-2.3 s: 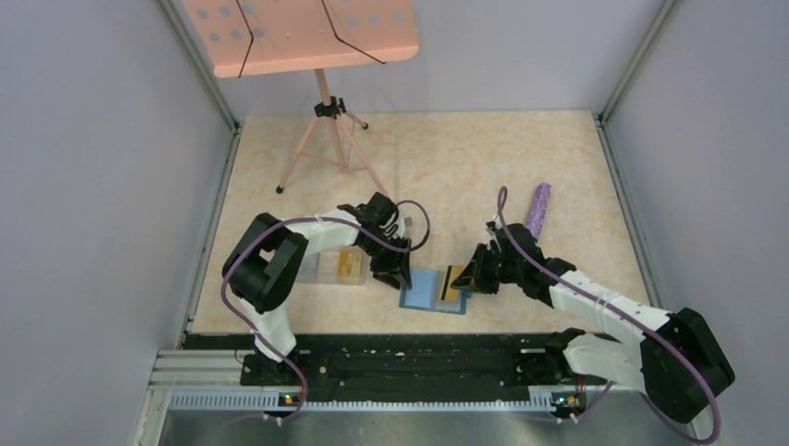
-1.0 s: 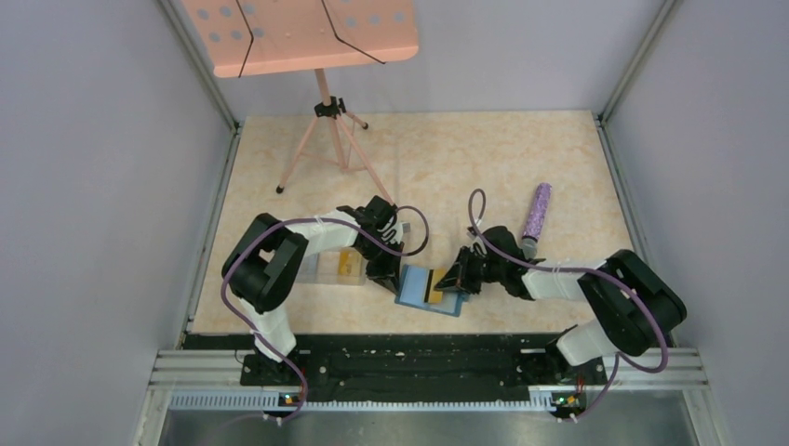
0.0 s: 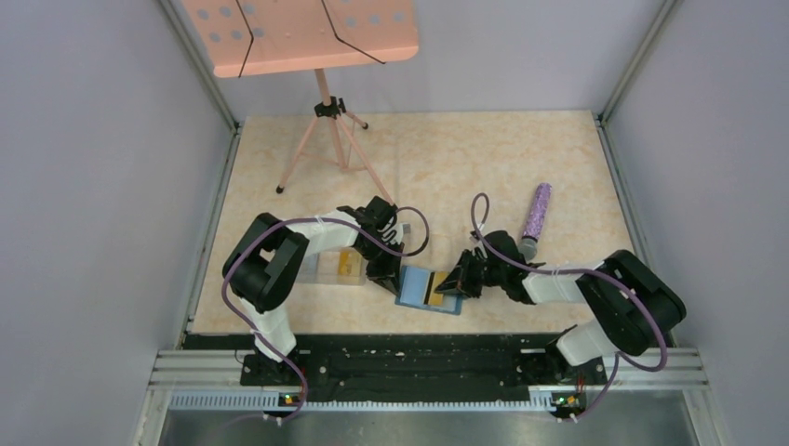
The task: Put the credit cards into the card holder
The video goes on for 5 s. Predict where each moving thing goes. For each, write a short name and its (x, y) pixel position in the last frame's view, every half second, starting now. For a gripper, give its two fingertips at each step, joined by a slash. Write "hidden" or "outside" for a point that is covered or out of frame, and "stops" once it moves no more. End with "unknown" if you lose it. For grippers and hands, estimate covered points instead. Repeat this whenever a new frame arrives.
gold card with black stripe: (436, 288) (431, 289) (428, 289) (427, 287) (436, 290) (434, 291) (429, 289) (419, 285) (417, 286) (419, 287) (426, 287)
robot's left gripper: (400, 294)/(400, 294) (400, 294)/(400, 294) (399, 295)/(399, 295) (399, 295)/(399, 295) (401, 295)/(401, 295) (407, 291)/(407, 291) (407, 291)/(407, 291) (406, 294)/(406, 294) (396, 288)/(399, 288) (390, 280)/(397, 281) (390, 255)/(400, 255)
robot's right gripper: (436, 289)/(436, 289) (432, 288)/(432, 289) (424, 290)/(424, 290) (415, 281)/(430, 287) (415, 284)/(440, 290) (419, 280)/(447, 287) (425, 290)/(449, 295) (418, 289)/(427, 291) (424, 293)/(424, 293) (432, 294)/(434, 294) (436, 287)/(443, 287)

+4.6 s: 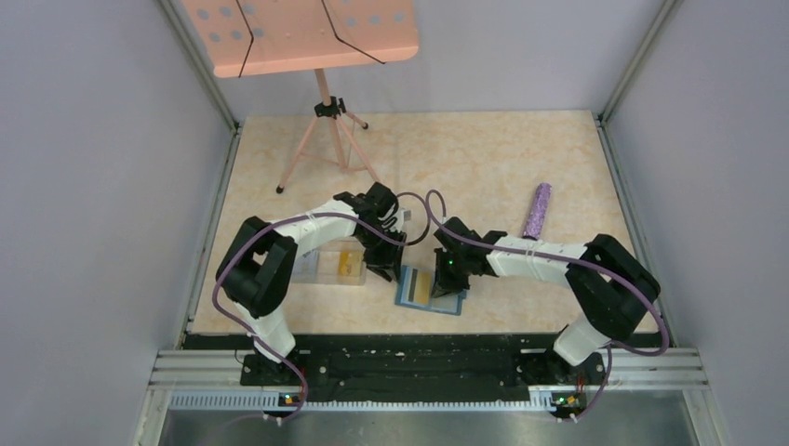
silver credit card: (307, 262) (307, 262) (307, 262) (309, 262) (312, 261) (315, 261) (337, 255) (363, 249) (378, 255) stops
clear plastic card tray: (325, 262) (325, 262) (325, 262) (328, 262) (332, 260) (337, 259) (361, 253) (387, 248) (402, 253) stops
robot's left gripper: (391, 280)/(399, 281) (379, 246)/(389, 245) (314, 239)/(326, 234) (293, 249)/(307, 245) (291, 252)/(306, 248) (294, 267)/(304, 264) (322, 259)/(322, 259) (349, 255)/(350, 255) (365, 265)/(369, 263) stops
robot's right gripper: (434, 294)/(436, 294) (429, 281)/(439, 281) (363, 259)/(385, 257) (368, 257)/(371, 256) (388, 246)/(389, 246) (393, 245)/(402, 244) (389, 241)/(397, 241) (392, 242)/(400, 242) (385, 249)/(391, 249) (388, 257)/(388, 257) (391, 262)/(400, 260)

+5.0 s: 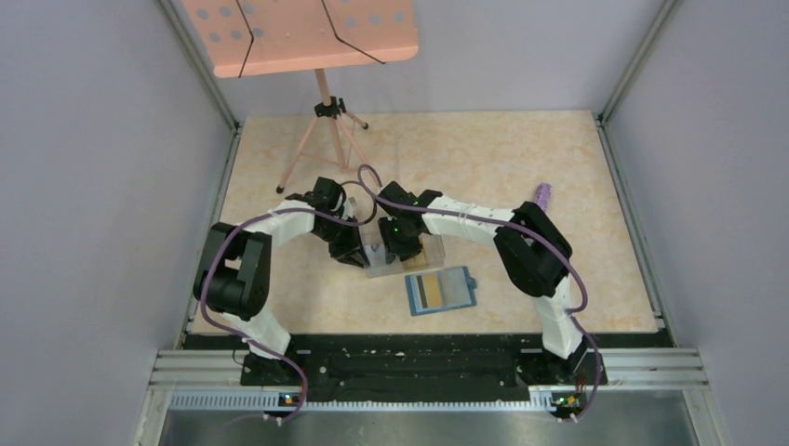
robot's right gripper: (389, 263)/(401, 260) (387, 263)/(410, 259) (380, 265)/(389, 264) (386, 264)/(386, 264) (384, 262)/(384, 262) (382, 262)/(384, 262) (385, 263)/(385, 263) (386, 265)/(386, 265) (384, 263)/(384, 263) (374, 260)/(379, 260) (372, 259)/(374, 259)

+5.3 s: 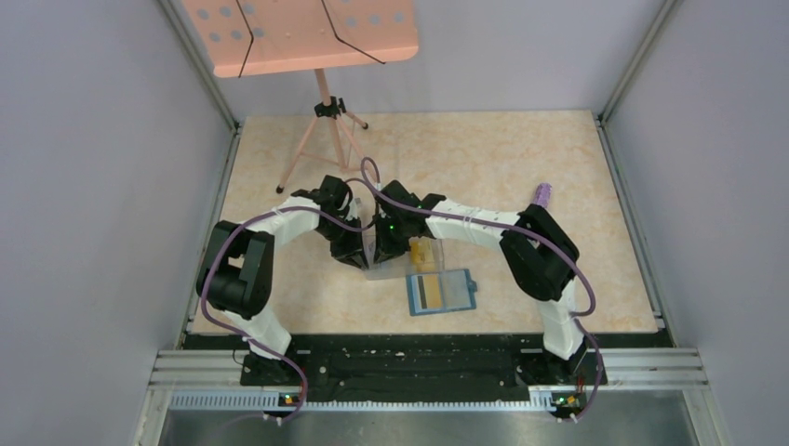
silver credit card: (371, 248) (369, 243) (369, 231) (383, 234) (386, 224) (388, 221) (392, 229) (401, 250) (411, 281) (414, 289) (418, 288)
clear plastic card tray: (403, 255) (395, 253) (374, 246) stops
robot's left gripper: (365, 267)/(367, 266) (359, 264)/(360, 264) (332, 256)/(341, 254) (348, 230)/(360, 227) (379, 227)/(383, 224) (385, 225)/(385, 225) (386, 226)/(386, 226) (401, 254)/(401, 254) (416, 288)/(416, 288) stops
robot's right gripper: (375, 261)/(376, 261) (375, 259)/(375, 259) (372, 237)/(372, 237) (391, 237)/(391, 237) (391, 222)/(391, 223) (388, 220)/(400, 226) (418, 215)/(433, 225) (450, 254)/(475, 261) (467, 290)/(479, 290) (470, 297)/(470, 297) (464, 310)/(465, 310)

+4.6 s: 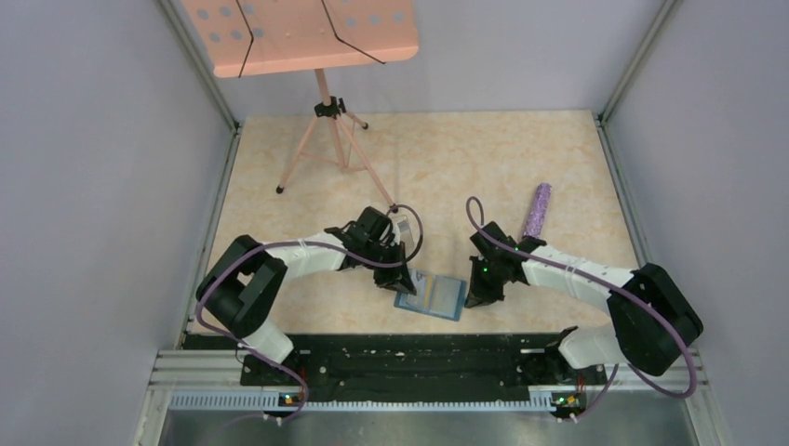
silver credit card: (414, 288) (419, 288) (425, 291) (422, 289) (422, 289) (428, 293) (429, 294) (430, 297) (429, 299) stops
robot's left gripper: (415, 292)/(415, 292) (419, 291)/(419, 291) (423, 295)/(423, 295) (420, 291)/(420, 291) (421, 291)/(421, 291) (426, 295)/(426, 295) (425, 297)/(425, 297) (425, 300)/(425, 300) (421, 303)/(424, 302) (416, 303)/(424, 304) (427, 307)/(434, 307)

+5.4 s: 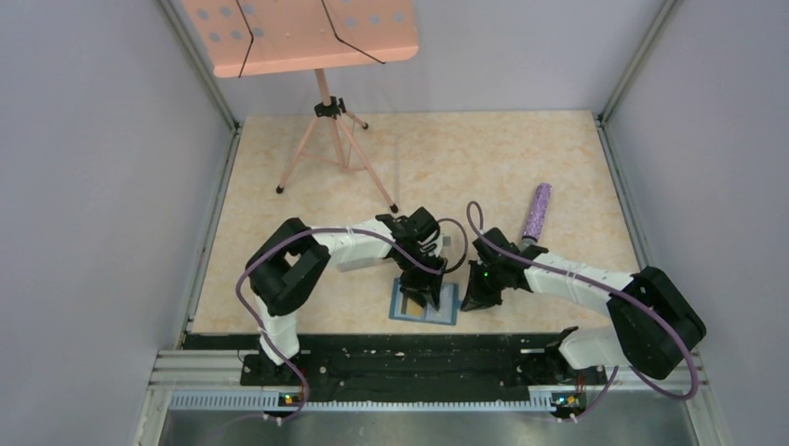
robot's left gripper: (424, 305)/(438, 307) (407, 287)/(425, 291) (398, 293)/(413, 290) (401, 294)/(412, 291) (405, 292)/(414, 290) (398, 298)/(410, 298) (405, 299)/(410, 299) (412, 292)/(412, 292) (421, 298)/(429, 297) (438, 297)/(448, 297) (446, 304)/(456, 304)
robot's right gripper: (464, 308)/(464, 308) (464, 294)/(472, 295) (451, 281)/(457, 281) (427, 294)/(427, 294) (430, 299)/(430, 299) (428, 300)/(428, 300) (427, 300)/(427, 300) (429, 291)/(431, 291) (451, 270)/(453, 271) (458, 273)/(461, 274) (469, 276)/(472, 277)

